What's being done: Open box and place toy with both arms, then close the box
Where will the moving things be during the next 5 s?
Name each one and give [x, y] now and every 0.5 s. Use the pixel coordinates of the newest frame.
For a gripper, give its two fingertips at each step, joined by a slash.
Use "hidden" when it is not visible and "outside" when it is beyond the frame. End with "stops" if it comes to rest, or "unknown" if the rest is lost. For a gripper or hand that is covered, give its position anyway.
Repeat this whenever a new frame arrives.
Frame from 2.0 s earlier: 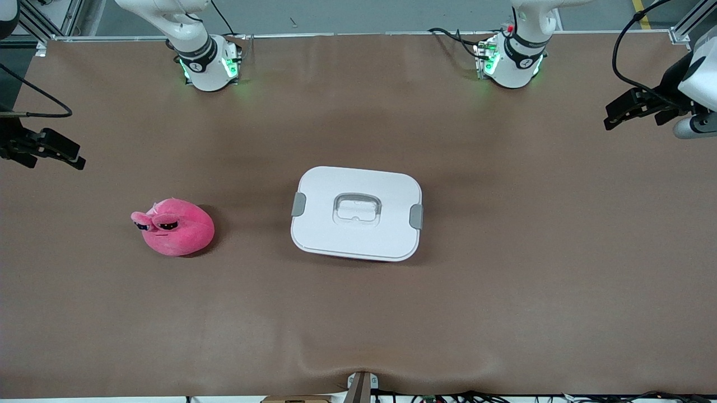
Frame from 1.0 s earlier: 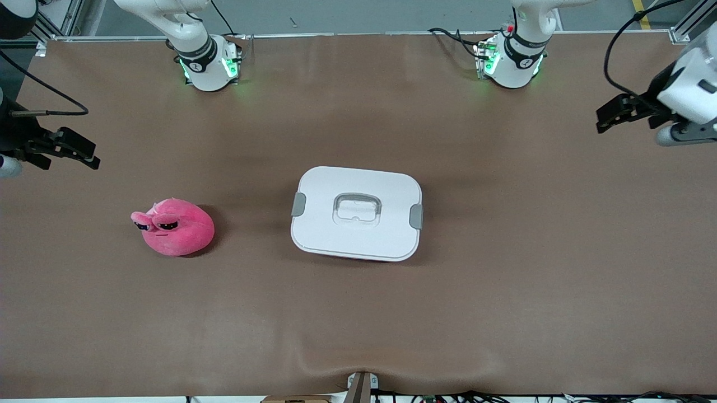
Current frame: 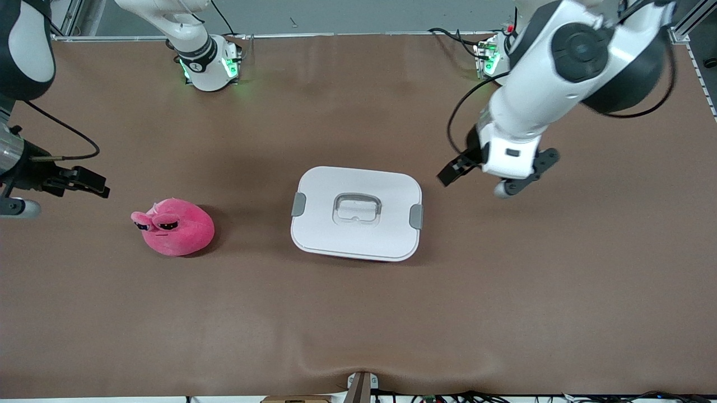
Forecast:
pink plush toy: [176, 227] [176, 227] [176, 227] [176, 227] [176, 227] [177, 226] [181, 227] [185, 228] [180, 232] [200, 228] [224, 221]
white box lid with grey clips: [356, 214] [356, 214] [356, 214] [356, 214] [356, 214] [356, 214] [356, 213] [356, 213] [356, 213] [361, 215] [401, 228]
robot's left gripper: [443, 183]/[473, 161] [380, 206]/[397, 177] [357, 204]/[369, 178] [355, 210]/[362, 189] [355, 211]/[359, 193] [354, 210]/[357, 196] [354, 207]/[356, 200] [354, 207]/[355, 201] [354, 206]/[354, 204] [354, 209]/[354, 207] [397, 224]/[397, 221]
robot's right gripper: [65, 193]/[107, 194] [113, 221]/[151, 220] [135, 219]/[171, 217] [137, 215]/[172, 216] [150, 220]/[183, 219] [156, 219]/[181, 217] [163, 217]/[175, 216] [166, 215]/[170, 215] [160, 219]/[164, 218] [176, 210]/[179, 208] [202, 202]/[205, 198]

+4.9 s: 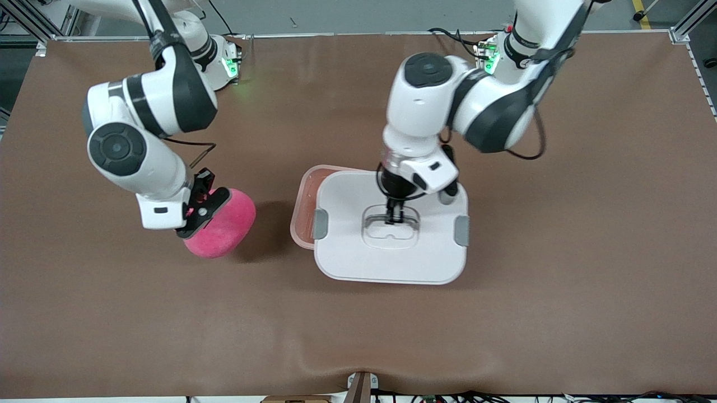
pink plush toy: [218, 223] [257, 209] [296, 191] [314, 190] [317, 197] [337, 212] [354, 218] [354, 218] hidden hidden hidden
white box lid with grey clips: [391, 227] [463, 231] [521, 228] [544, 224] [548, 219] [544, 214] [534, 208] [486, 202] [405, 210] [379, 222] [361, 217]
robot's left gripper: [388, 223]/[388, 220] [461, 231]/[462, 228] [530, 229]/[531, 226] [550, 225]/[551, 223] [552, 218]/[553, 216] [548, 216]/[549, 214] [540, 211]/[541, 209] [489, 203]/[491, 201] [398, 209]/[399, 207] [372, 218]/[373, 215] [354, 210]/[354, 208]
robot's right gripper: [198, 203]/[202, 200] [239, 187]/[241, 184] [291, 160]/[292, 157] [306, 160]/[306, 157] [315, 167]/[316, 163] [316, 176]/[318, 158] [312, 182]/[317, 149] [236, 197]/[256, 162] [165, 197]/[203, 168] [71, 178]/[118, 157] [33, 166]/[82, 158]

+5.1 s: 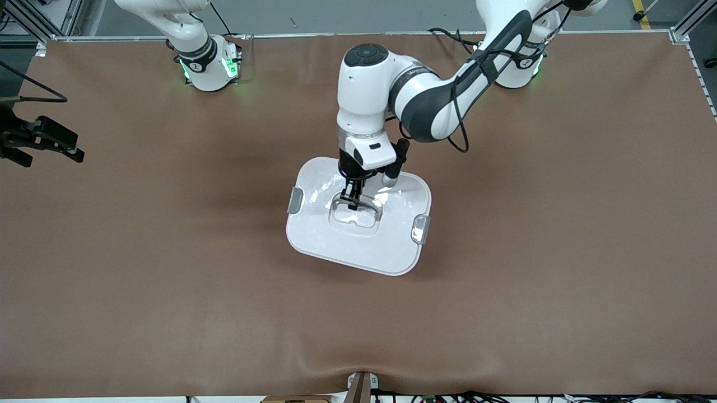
robot's left gripper: [352, 209]/[353, 207] [352, 205]/[353, 203] [350, 205]/[351, 203] [349, 204]/[350, 202] [352, 204]/[352, 202] [353, 204]/[354, 202] [353, 203]/[353, 202] [353, 204]/[354, 202] [355, 204]/[356, 202] [358, 210]/[361, 202] [359, 218]/[364, 192]
robot's right gripper: [33, 163]/[81, 158] [32, 170]/[77, 171] [21, 170]/[69, 171] [23, 174]/[72, 172] [26, 175]/[75, 172] [32, 175]/[81, 170] stops

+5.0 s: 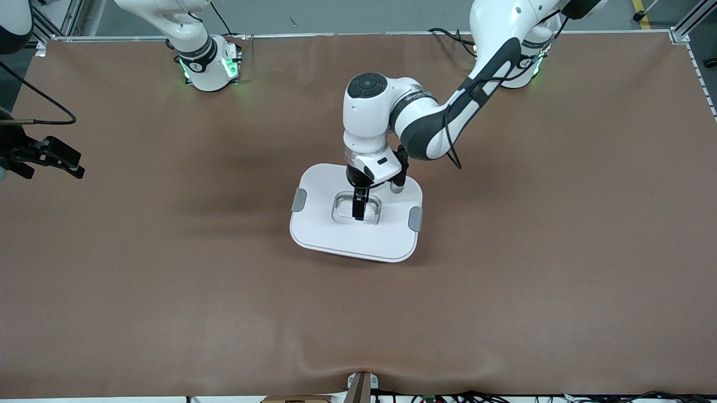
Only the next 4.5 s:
robot's left gripper: [359, 218]/[364, 192] [371, 213]/[375, 182] [449, 215]/[462, 180] [531, 214]/[556, 183] [599, 165]/[643, 147] [604, 112]/[654, 105] [597, 107]/[644, 102] [604, 110]/[653, 109] [612, 113]/[661, 114] [612, 114]/[661, 115]

